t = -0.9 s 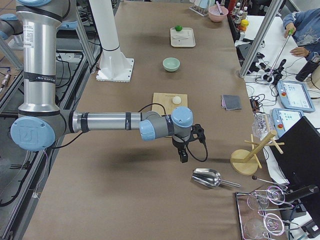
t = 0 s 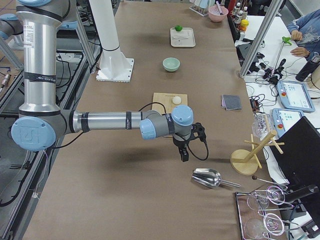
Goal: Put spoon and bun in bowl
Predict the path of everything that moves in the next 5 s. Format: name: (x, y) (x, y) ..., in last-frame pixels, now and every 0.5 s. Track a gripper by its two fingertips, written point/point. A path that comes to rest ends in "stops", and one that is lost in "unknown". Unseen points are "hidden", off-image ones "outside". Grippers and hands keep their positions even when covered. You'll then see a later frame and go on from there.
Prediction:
white spoon: (181, 37) (181, 37) (181, 37) (181, 37) (181, 37) (181, 37) (181, 37) (181, 37) (181, 37) (181, 41) (181, 45)
left gripper: (184, 161)/(186, 160) (187, 161)/(189, 160) (189, 158)/(191, 157) (191, 151)/(193, 150) (194, 144)/(194, 143) (194, 131)/(194, 129) (191, 113)/(191, 111) (189, 108)/(190, 106) (188, 103)/(188, 101) (185, 102)/(185, 100) (182, 103)/(182, 100)
right gripper: outside outside outside outside outside (185, 12)/(186, 11) (187, 21)/(187, 20) (185, 29)/(186, 28) (184, 37)/(184, 35) (184, 42)/(184, 40) (185, 46)/(185, 44)

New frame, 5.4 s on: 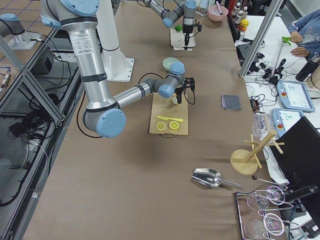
white spoon: (182, 49) (178, 55) hidden hidden (175, 63) stops
white round bun: (177, 100) (177, 100) (179, 89) (177, 77) (171, 65) (169, 63) (170, 66) stops
left gripper: (179, 104)/(179, 101) (178, 101)/(178, 99) (180, 90)/(180, 88) (178, 78)/(178, 75) (171, 65)/(171, 63) (169, 63)/(170, 61) (172, 75)/(173, 72) (184, 106)/(184, 104) (186, 132)/(187, 130) (187, 156)/(188, 155) (187, 167)/(189, 166)
right gripper: (186, 50)/(186, 48) (182, 57)/(182, 55) (184, 50)/(184, 48) (187, 39)/(187, 37) (189, 25)/(190, 24) (190, 20)/(191, 19) (189, 18)/(191, 17) (188, 13)/(189, 12) (185, 10)/(186, 9) (181, 7)/(182, 7) (180, 6)/(181, 5)

